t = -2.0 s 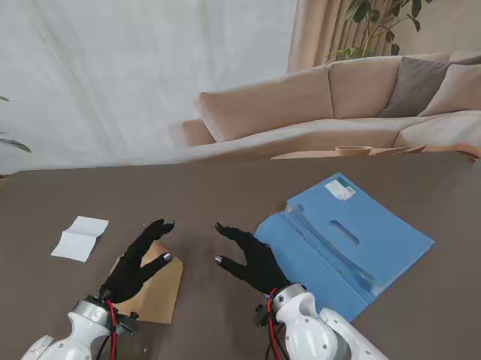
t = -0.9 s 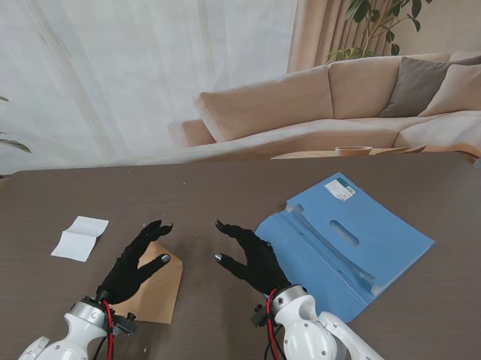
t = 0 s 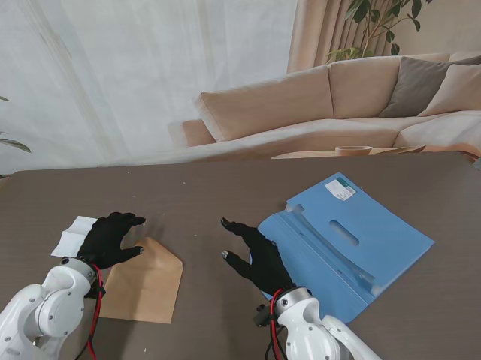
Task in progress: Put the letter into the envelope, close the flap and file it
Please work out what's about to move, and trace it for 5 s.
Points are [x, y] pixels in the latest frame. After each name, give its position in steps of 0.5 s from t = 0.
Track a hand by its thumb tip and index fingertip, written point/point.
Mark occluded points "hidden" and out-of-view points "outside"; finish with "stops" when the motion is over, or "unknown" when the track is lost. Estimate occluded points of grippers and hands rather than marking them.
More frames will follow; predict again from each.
brown paper envelope: [141, 283] [141, 283] [142, 283] [149, 278] [164, 272] [174, 268] [180, 266] [192, 268] [202, 260] stops
left robot hand: [143, 250]/[145, 221] [138, 254]/[143, 232] [140, 254]/[138, 242] [139, 247]/[140, 236] [151, 244]/[153, 232] [161, 242]/[162, 229] [166, 240]/[168, 228] [164, 239]/[170, 231] [142, 230]/[147, 214] [105, 215]/[106, 197] [82, 229]/[88, 209]
right robot hand: [223, 253]/[222, 219] [223, 253]/[222, 219] [223, 252]/[222, 219] [229, 252]/[222, 221] [207, 253]/[202, 219] [197, 251]/[194, 229] [199, 247]/[196, 233] [210, 240]/[207, 228] [216, 236]/[213, 225] stops

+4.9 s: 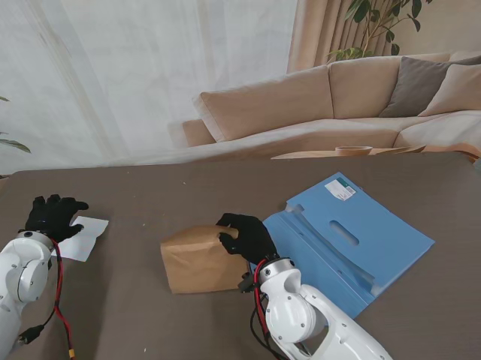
white folded letter: [80, 238] [80, 237] [80, 237] [80, 237] [79, 235] [76, 237] [76, 239] [87, 234] [101, 228] [138, 230] [179, 238]
brown paper envelope: [203, 260] [202, 262] [202, 262] [201, 263] [201, 263] [201, 263] [201, 263] [205, 259] [208, 255] [210, 247] [206, 245]
left robot hand: [83, 227]/[88, 208] [76, 238]/[87, 217] [74, 239]/[78, 227] [78, 244]/[94, 222] [76, 242]/[97, 221] [77, 240]/[96, 220] [81, 236]/[88, 226] [91, 230]/[96, 221] [104, 224]/[108, 215] [139, 227]/[142, 216] [177, 234]/[181, 226]
right robot hand: [219, 236]/[216, 224] [218, 236]/[215, 226] [217, 236]/[214, 226] [217, 236]/[214, 226] [216, 236]/[213, 226] [216, 236]/[213, 225] [216, 236]/[213, 225] [220, 232]/[217, 221] [223, 228]/[221, 217] [224, 220]/[222, 210] [220, 218]/[219, 207]

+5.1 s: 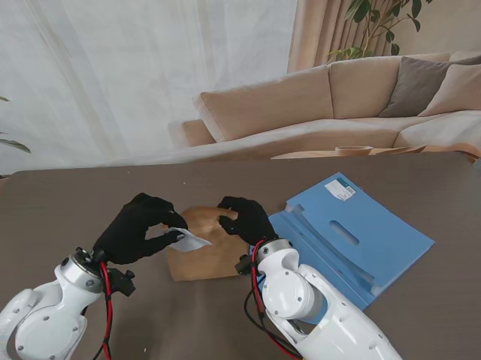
left robot hand: [183, 236]/[187, 228] [192, 232]/[196, 227] [187, 228]/[192, 223] [187, 229]/[192, 224] [188, 231]/[194, 227] [189, 234]/[195, 230] [189, 234]/[197, 230] [189, 234]/[196, 230] [187, 233]/[194, 228] [183, 232]/[189, 228] [187, 237]/[191, 232]

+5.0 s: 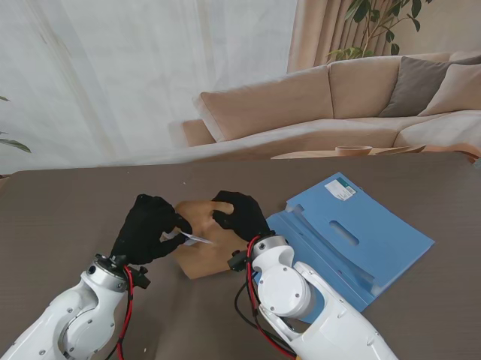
left robot hand: [187, 237]/[191, 232] [188, 237]/[189, 229] [186, 232]/[186, 221] [190, 234]/[189, 225] [189, 233]/[188, 223] [192, 236]/[191, 222] [187, 239]/[190, 220] [189, 238]/[190, 223] [191, 236]/[190, 225] [181, 235]/[183, 226] [180, 234]/[183, 226]

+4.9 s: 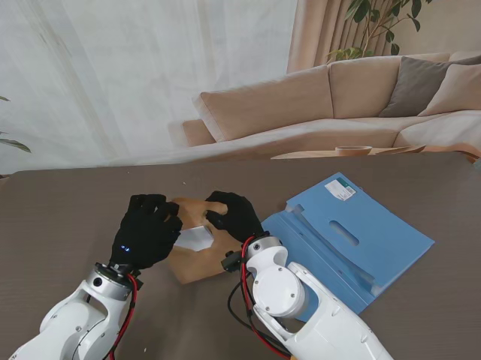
white folded letter: [192, 239] [194, 241] [194, 239] [195, 238] [194, 239] [195, 240] [196, 242] [200, 242] [205, 237] [201, 234] [199, 231]
brown paper envelope: [201, 241] [201, 239] [201, 238] [202, 235] [202, 237] [202, 235] [202, 234] [204, 237] [207, 231] [205, 228] [204, 227]
left robot hand: [179, 234]/[181, 226] [189, 236]/[191, 226] [182, 236]/[186, 227] [190, 239]/[194, 230] [186, 237]/[195, 225] [187, 238]/[191, 227] [190, 240]/[193, 227] [174, 240]/[179, 219] [167, 238]/[164, 202] [176, 233]/[168, 215] [178, 223]/[170, 208]
right robot hand: [207, 213]/[206, 200] [205, 212]/[204, 200] [207, 210]/[206, 197] [206, 210]/[205, 197] [206, 210]/[205, 197] [205, 210]/[205, 197] [205, 210]/[205, 197] [214, 207]/[213, 195] [220, 203]/[220, 191] [218, 201]/[219, 187] [213, 201]/[216, 187]

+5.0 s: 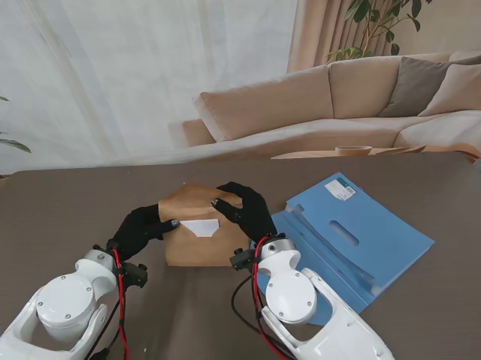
brown paper envelope: [204, 227] [203, 229] [200, 232] [202, 227] [201, 227] [198, 228] [195, 227] stops
left robot hand: [178, 223]/[170, 208] [178, 217]/[169, 202] [175, 217]/[170, 201] [176, 221]/[172, 201] [176, 222]/[176, 201] stops
right robot hand: [213, 201]/[216, 187] [214, 197]/[210, 196] [211, 211]/[211, 203] [214, 216]/[217, 202] [215, 216]/[217, 201] [212, 218]/[214, 199] [209, 219]/[210, 192] [227, 218]/[231, 187] [281, 227]/[282, 200] [317, 239]/[315, 215] [326, 246]/[325, 221]

